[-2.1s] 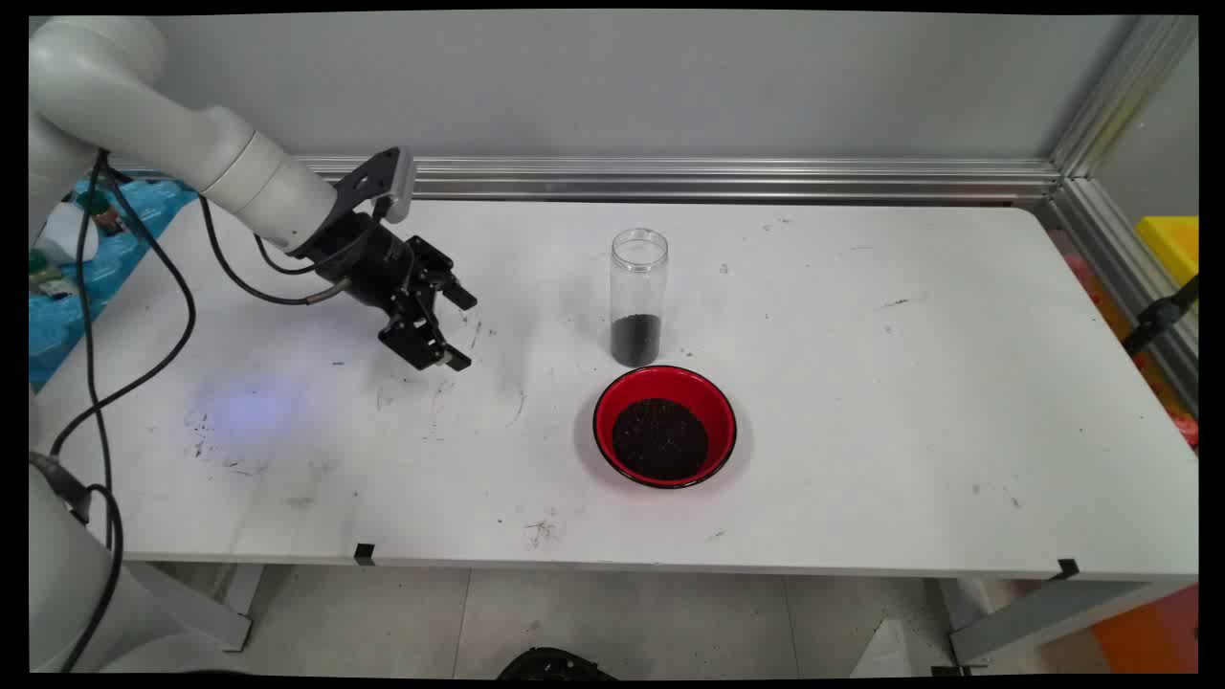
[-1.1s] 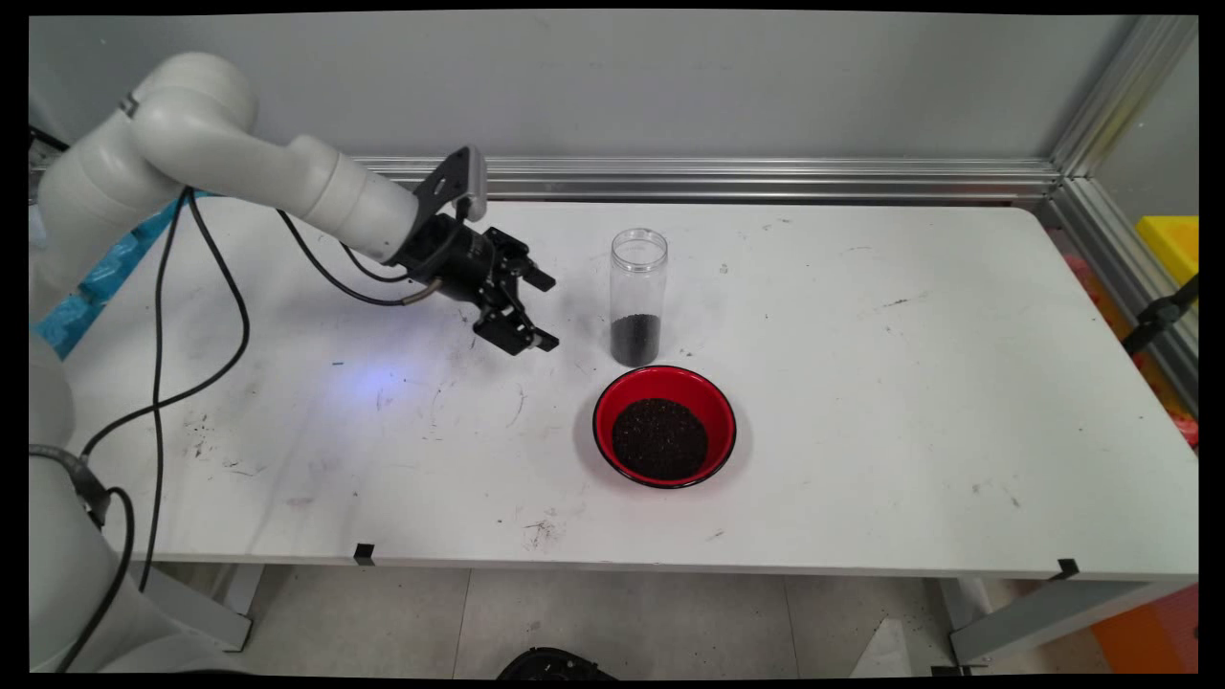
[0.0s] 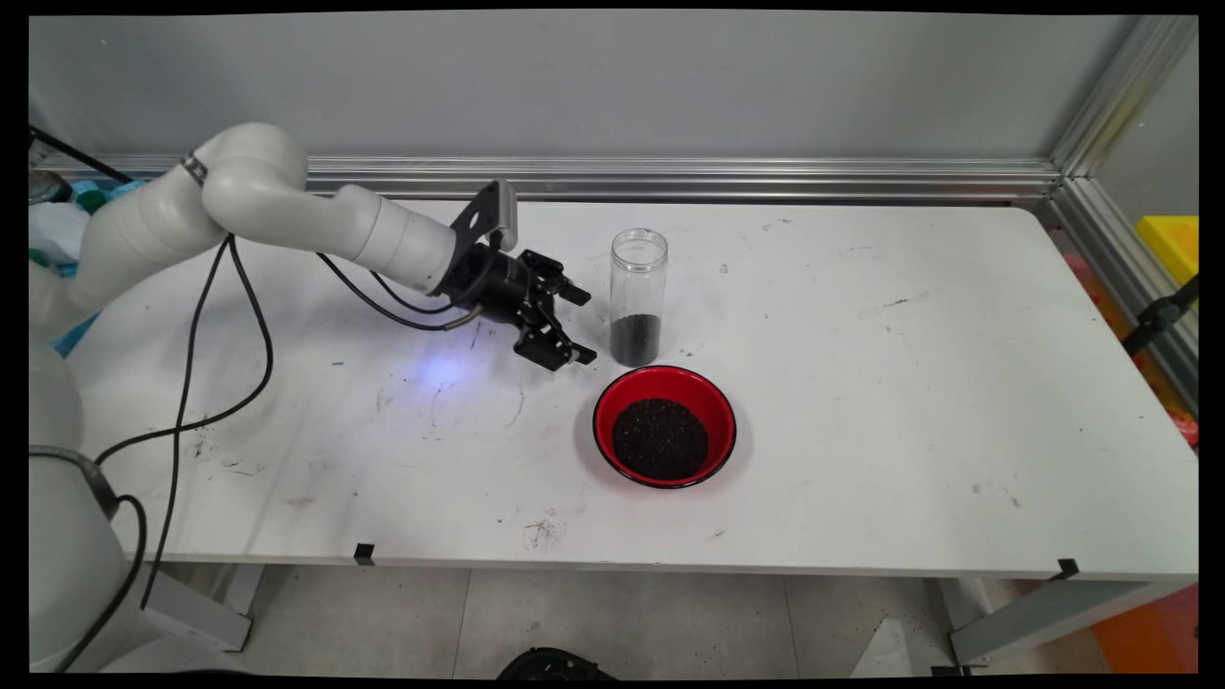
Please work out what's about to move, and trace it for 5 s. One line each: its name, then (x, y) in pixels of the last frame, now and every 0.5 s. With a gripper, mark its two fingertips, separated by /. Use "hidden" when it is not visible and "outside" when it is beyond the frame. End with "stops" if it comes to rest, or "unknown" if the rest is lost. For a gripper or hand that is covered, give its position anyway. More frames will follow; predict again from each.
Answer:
clear plastic jar: (637, 299) (637, 299) (637, 299) (638, 299) (639, 300) (639, 301) (640, 293) (644, 266) (651, 237) (658, 234) (663, 243)
dark grains: (636, 341) (636, 341) (636, 341) (636, 341) (637, 341) (637, 341) (638, 335) (641, 310) (647, 279) (654, 265) (663, 253)
black two-finger gripper: (593, 358)/(588, 299) (605, 363)/(600, 304) (618, 366)/(612, 309) (630, 365)/(624, 311) (639, 362)/(634, 314) (644, 361)/(641, 317) (643, 355)/(642, 310) (645, 330)/(645, 283) (650, 303)/(652, 253) (654, 292)/(664, 240) (660, 286)/(675, 228)

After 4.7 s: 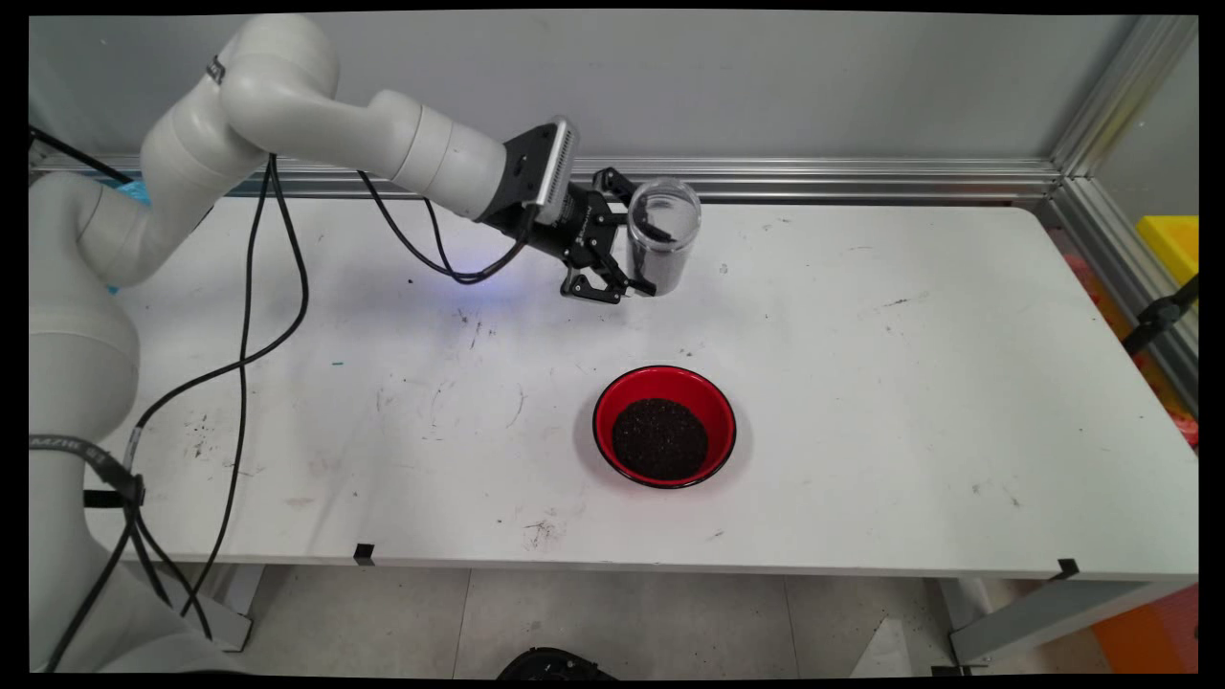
clear plastic jar: (660, 239) (665, 247) (669, 255) (673, 262) (680, 263) (686, 264) (690, 266) (692, 271) (694, 279) (697, 294) (704, 302)
dark grains: (656, 262) (668, 248) (676, 242) (685, 237) (692, 238) (699, 239) (702, 246) (702, 258) (700, 277) (695, 303) (690, 331)
black two-finger gripper: (655, 289)/(670, 237) (663, 282)/(681, 223) (669, 267)/(696, 216) (675, 253)/(710, 210) (682, 247)/(717, 207) (690, 240)/(724, 204) (694, 237)/(730, 204) (697, 236)/(736, 206) (704, 240)/(741, 214) (717, 251)/(747, 233) (729, 258)/(755, 244)

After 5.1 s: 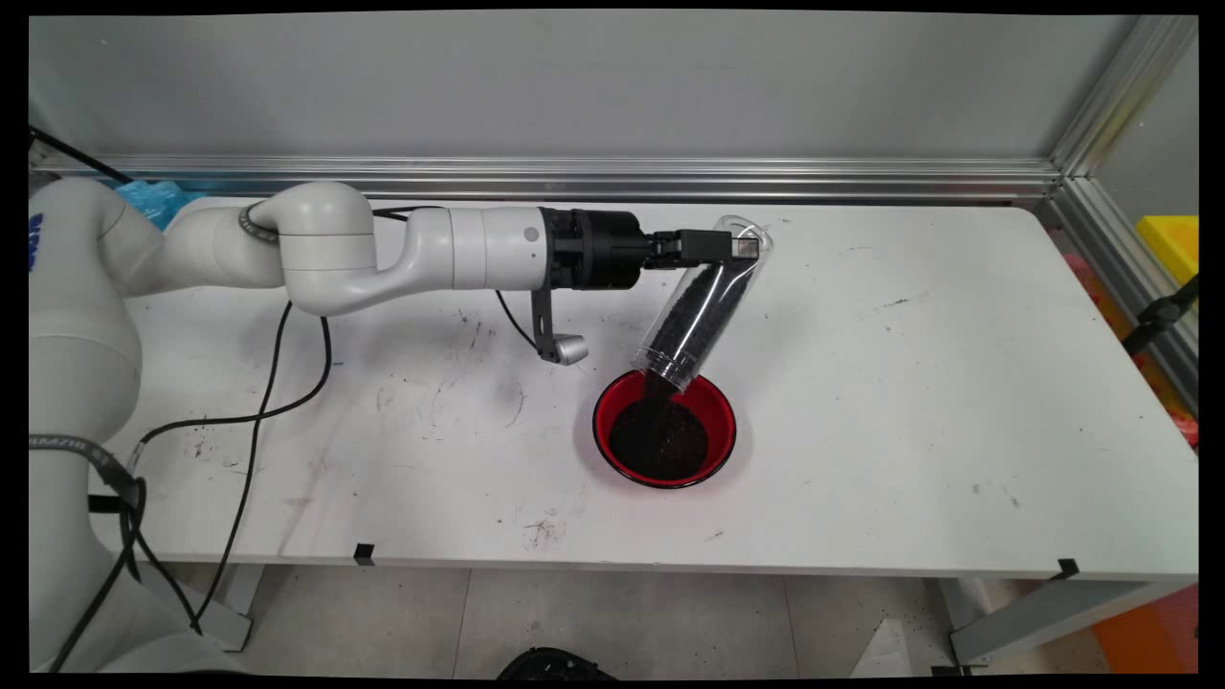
clear plastic jar: (706, 302) (718, 302) (729, 302) (736, 306) (743, 308) (753, 303) (753, 299) (741, 300) (728, 302) (713, 296) (700, 282)
dark grains: (689, 339) (687, 365) (683, 389) (679, 404) (674, 419) (671, 425) (669, 428) stops
black two-finger gripper: (731, 258)/(758, 245) (743, 260)/(770, 249) (756, 260)/(783, 251) (764, 264)/(791, 257) (771, 266)/(798, 260) (781, 261)/(808, 255) (782, 257)/(809, 250) (770, 258)/(798, 250) (759, 260)/(787, 249) (741, 254)/(770, 238) (717, 246)/(751, 223)

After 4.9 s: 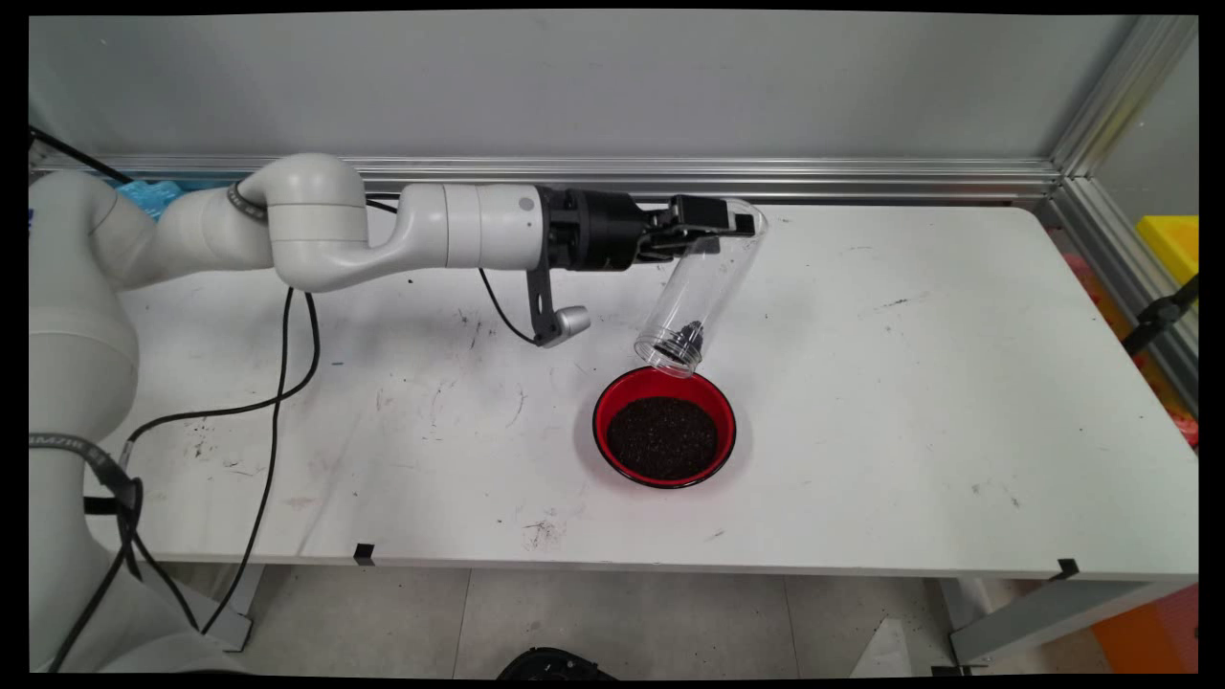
clear plastic jar: (702, 283) (688, 276) (669, 267) (644, 256) (630, 237) (629, 227) (628, 218) (627, 227) (626, 239) (630, 258) (635, 277)
black two-finger gripper: (720, 247)/(754, 224) (698, 243)/(733, 215) (672, 252)/(703, 211) (643, 267)/(670, 216) (622, 270)/(641, 214) (622, 279)/(634, 225) (622, 288)/(627, 236) (625, 301)/(626, 251) (627, 314)/(626, 268) (633, 329)/(631, 284) (639, 344)/(637, 301)

